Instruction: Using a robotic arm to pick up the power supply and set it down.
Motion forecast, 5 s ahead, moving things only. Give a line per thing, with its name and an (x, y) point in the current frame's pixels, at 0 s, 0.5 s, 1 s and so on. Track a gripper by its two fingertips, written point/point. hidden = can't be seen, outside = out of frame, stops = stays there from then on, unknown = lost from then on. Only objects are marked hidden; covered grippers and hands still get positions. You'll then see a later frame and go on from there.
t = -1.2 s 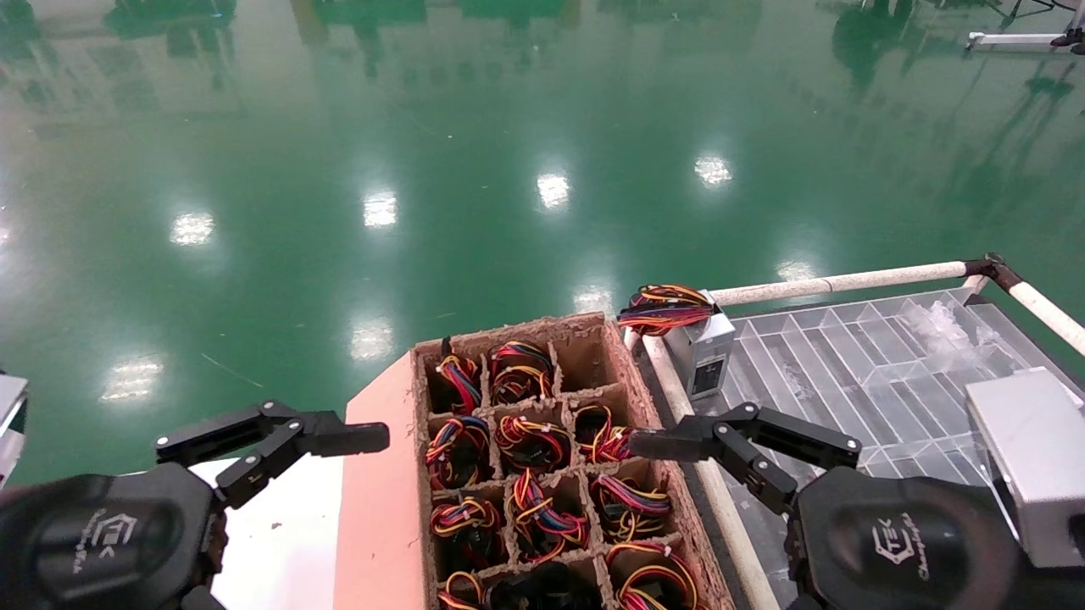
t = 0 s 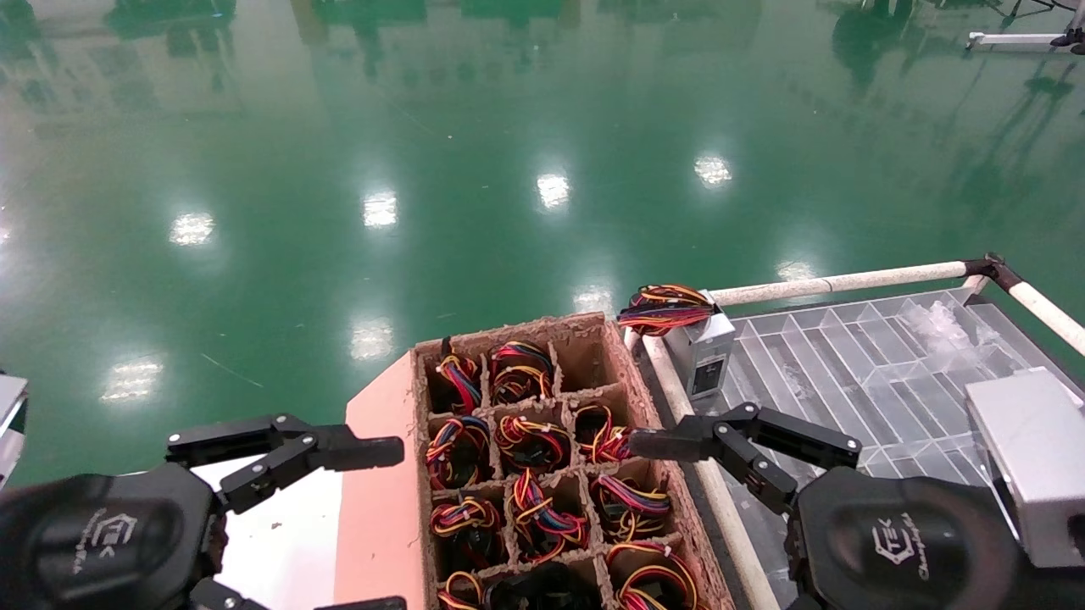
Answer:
grey power supply with cables: (534, 446) (534, 446) (534, 446) (534, 446) (534, 446) (534, 446) (534, 445) (534, 443) (535, 423) (544, 338) (609, 219)
robot's left gripper: outside/(393, 445) (410, 567)/(410, 472) (418, 530)/(417, 502) (418, 520)/(418, 511) (418, 523)/(418, 508) (415, 549)/(414, 485) (398, 597)/(399, 453) outside/(387, 438) stops
robot's right gripper: outside/(640, 483) outside/(640, 483) outside/(640, 482) (602, 554)/(615, 448) (584, 495)/(596, 413) (565, 475)/(574, 404) (534, 452)/(539, 403) (532, 433)/(534, 413) (531, 393)/(532, 387) (549, 263)/(550, 258) (617, 104)/(620, 96)

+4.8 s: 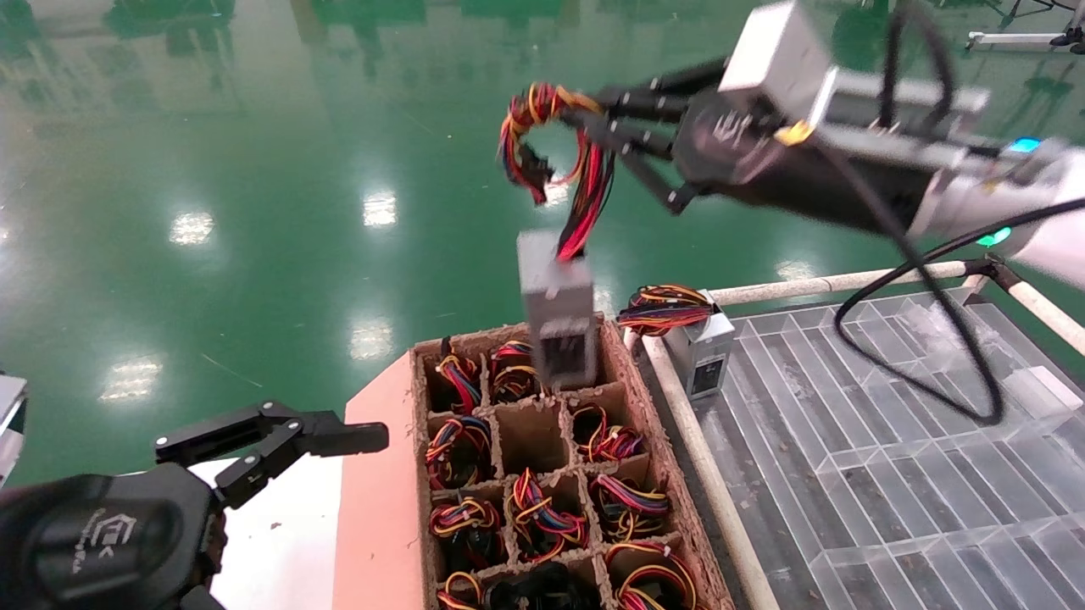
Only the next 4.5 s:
grey power supply with cables: (556, 254) (683, 205) (762, 304) (714, 366) (717, 369) (736, 380) (726, 387) (721, 395) stops
robot's right gripper: (577, 157)/(579, 151) (703, 100)/(707, 93) (770, 206)/(773, 200) (719, 273)/(721, 268) (730, 289)/(732, 284) (761, 302)/(764, 297) (760, 302)/(767, 290) (754, 285)/(775, 251) (742, 302)/(776, 242) (715, 345)/(748, 268)

